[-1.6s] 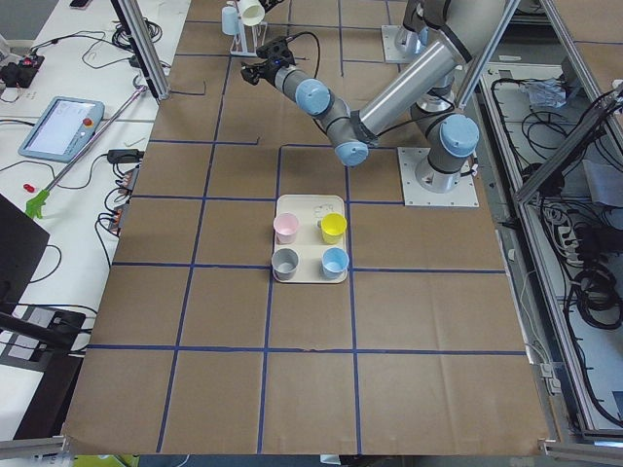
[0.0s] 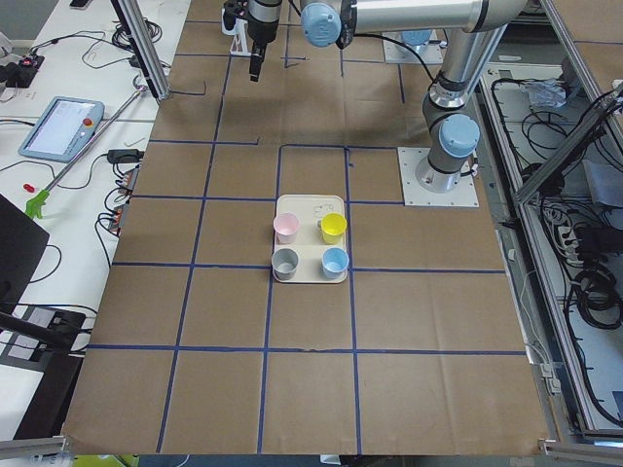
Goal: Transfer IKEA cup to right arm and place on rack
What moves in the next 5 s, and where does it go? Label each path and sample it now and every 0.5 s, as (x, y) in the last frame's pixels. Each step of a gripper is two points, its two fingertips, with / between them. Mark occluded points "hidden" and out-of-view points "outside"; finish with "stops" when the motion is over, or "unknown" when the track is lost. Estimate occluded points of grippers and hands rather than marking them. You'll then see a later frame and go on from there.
robot's left gripper: (254, 82)/(259, 60) (271, 78)/(274, 58) (276, 82)/(278, 62) (277, 81)/(279, 61) (277, 82)/(279, 62) (277, 82)/(280, 62) (277, 80)/(281, 60) (278, 80)/(282, 61) (282, 81)/(285, 62) stops

